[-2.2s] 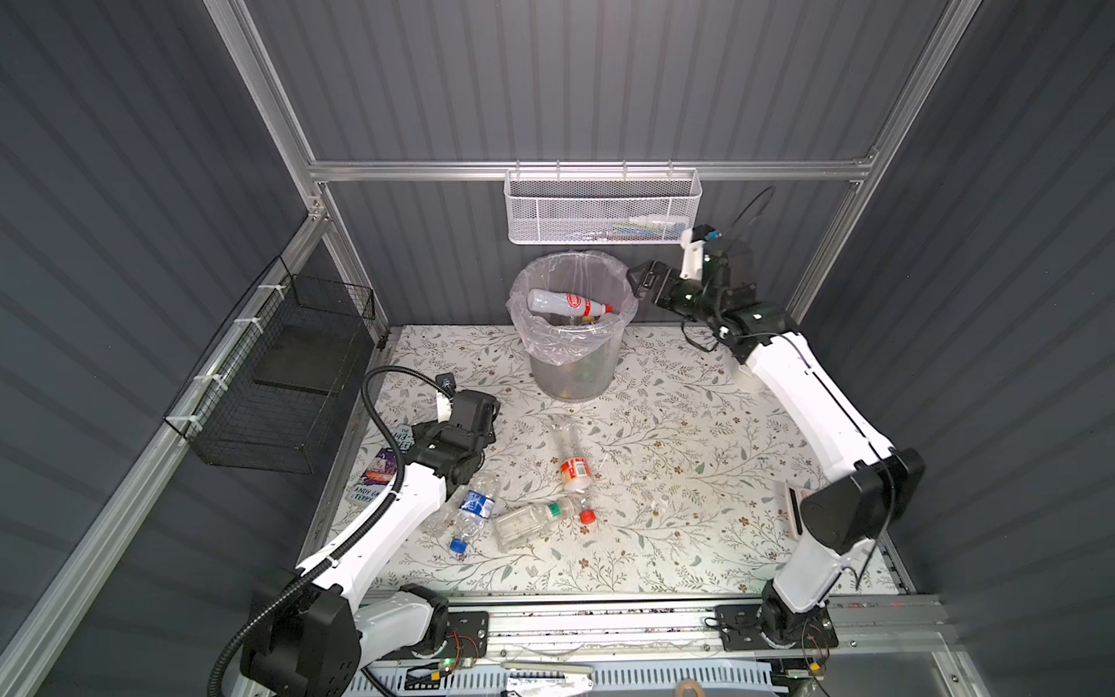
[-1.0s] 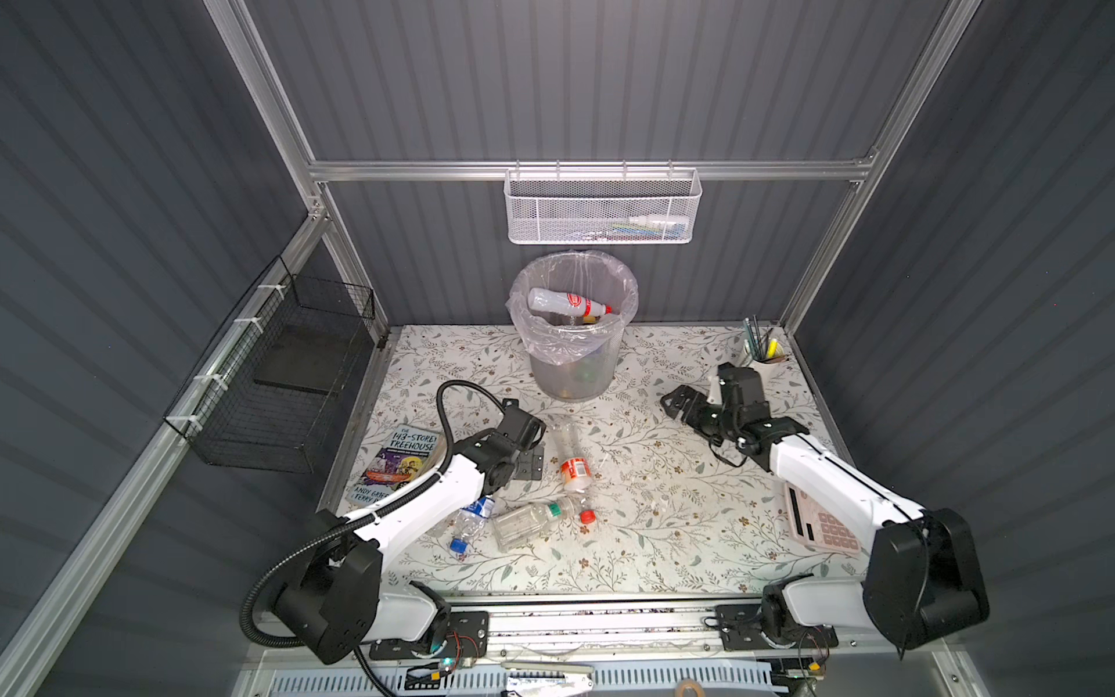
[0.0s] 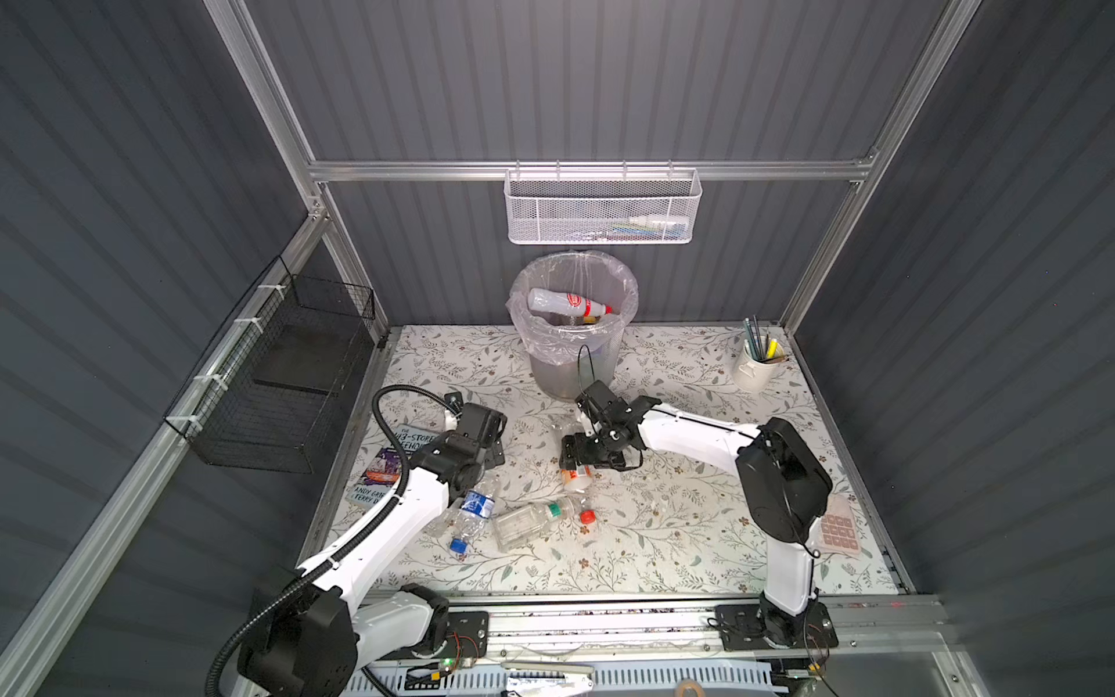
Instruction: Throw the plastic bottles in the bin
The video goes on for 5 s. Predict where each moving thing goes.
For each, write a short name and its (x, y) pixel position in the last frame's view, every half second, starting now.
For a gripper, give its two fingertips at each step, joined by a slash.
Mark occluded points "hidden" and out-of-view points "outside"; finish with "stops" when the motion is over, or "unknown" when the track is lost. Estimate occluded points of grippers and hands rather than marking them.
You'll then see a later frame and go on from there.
clear bottle with orange label and red cap: (573, 470) (587, 470) (617, 408) (667, 295) (587, 283) (589, 312) stops
left gripper: (458, 455)/(502, 462) (458, 455)/(502, 462) (461, 457)/(506, 464) (464, 457)/(509, 464) (469, 459)/(514, 466) (481, 465)/(524, 472) (495, 474)/(535, 484) (526, 501)/(557, 520) (523, 508)/(553, 524) (521, 515)/(549, 527) (524, 484)/(553, 493)
right gripper: (563, 455)/(585, 460) (573, 465)/(598, 465) (602, 414)/(627, 416) (650, 304)/(670, 321) (596, 256)/(607, 275) (658, 265)/(644, 289) (659, 308)/(644, 329) (704, 339)/(685, 359) (708, 346)/(689, 366) (713, 354)/(694, 373) (725, 358)/(706, 375)

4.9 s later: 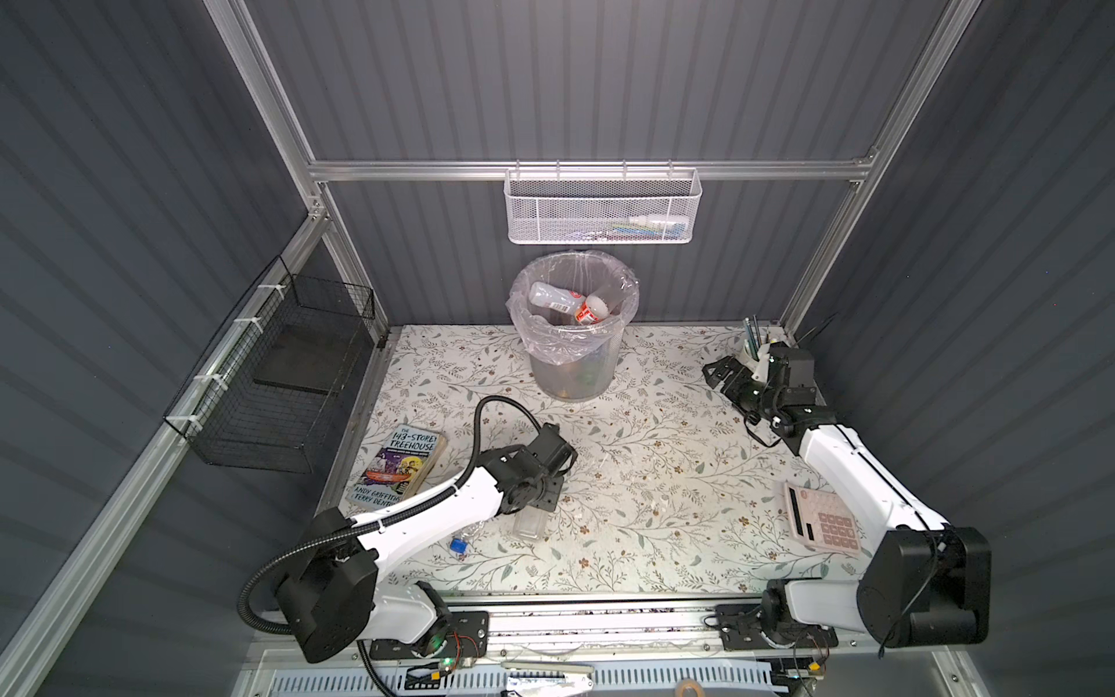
clear bottle with green cap: (537, 509) hidden (561, 265) hidden (563, 312) stops
bottle with blue label and blue cap: (472, 514) (472, 514) (472, 514) (472, 514) (472, 514) (472, 514) (475, 515) (477, 516) (490, 523) (500, 511) (516, 405)
left gripper: (526, 500)/(554, 509) (516, 420)/(547, 429) (538, 282)/(582, 289) (538, 303)/(587, 314) (429, 347)/(509, 352) (451, 458)/(500, 464) (461, 476)/(509, 481) (470, 493)/(517, 498) (481, 504)/(517, 505) (486, 491)/(517, 493) (493, 381)/(529, 382)
right gripper: (723, 357)/(704, 375) (732, 362)/(713, 378) (740, 359)/(721, 375) (747, 359)/(728, 375) (732, 352)/(711, 369) (728, 361)/(707, 376) (727, 365)/(706, 381) (727, 369)/(706, 385) (727, 371)/(706, 387) (730, 373)/(709, 389) (741, 372)/(720, 386)

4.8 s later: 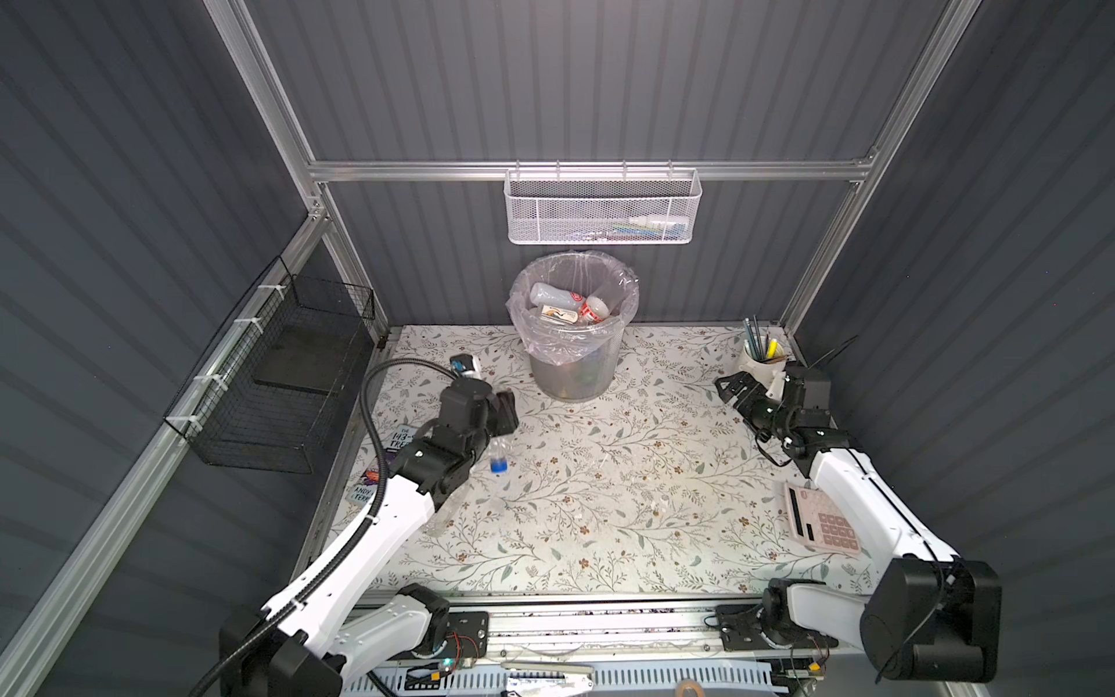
bottle with blue label and blue cap: (500, 432) (547, 352) (571, 301) stops
clear bottle with white cap: (444, 498) (444, 498) (444, 498) (444, 498) (444, 498) (444, 498) (459, 497) (474, 485) (463, 399) (470, 299) (537, 281)
left gripper: (483, 413)/(514, 415) (514, 318)/(560, 318) (521, 265)/(568, 263) (486, 364)/(529, 366) (460, 451)/(502, 459) (446, 486)/(489, 488) (449, 493)/(493, 491) (456, 492)/(498, 490) (445, 415)/(486, 410) (453, 319)/(492, 311) (497, 280)/(534, 272)
right gripper: (737, 373)/(716, 387) (748, 371)/(727, 385) (755, 373)/(733, 387) (751, 378)/(729, 391) (746, 380)/(723, 394) (743, 383)/(721, 397) (743, 383)/(721, 397) (747, 385)/(724, 397) (758, 382)/(734, 393) (775, 378)/(751, 389) (789, 380)/(764, 391)

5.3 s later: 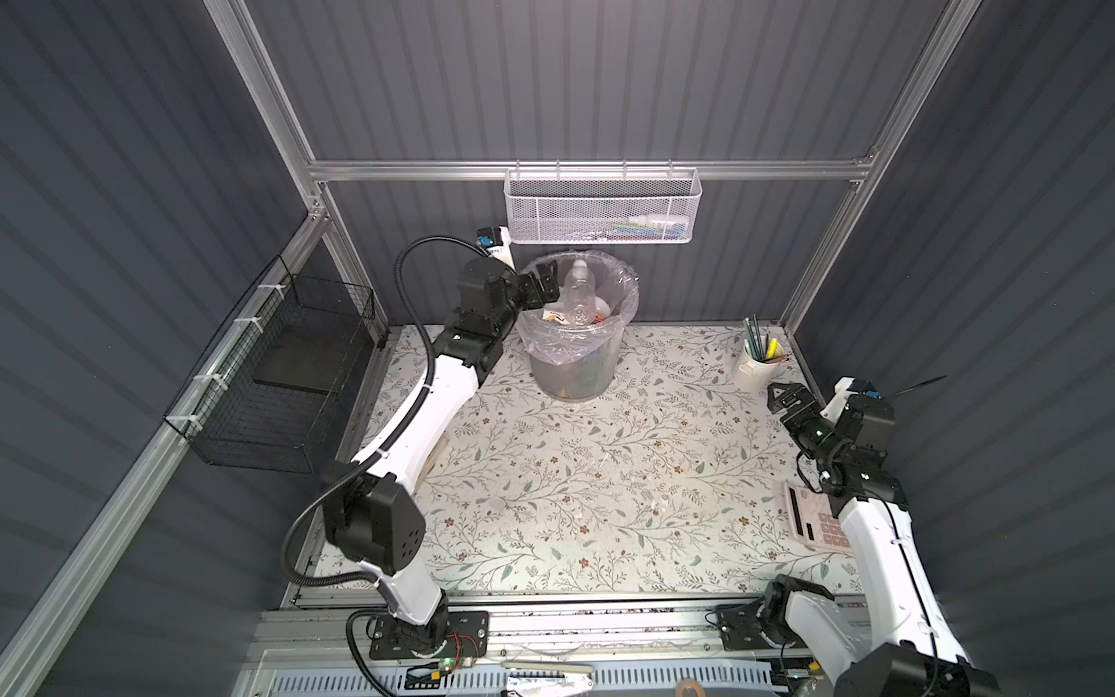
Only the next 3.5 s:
left gripper: (519, 275)/(554, 267) (497, 296)/(535, 294) (436, 366)/(509, 362) (408, 431)/(480, 424) (409, 453)/(477, 443) (418, 442)/(481, 434) stops
right gripper: (793, 383)/(768, 394) (788, 383)/(763, 394) (780, 390)/(758, 401) (746, 414)/(737, 437) (727, 423)/(721, 451) (726, 413)/(719, 442) stops

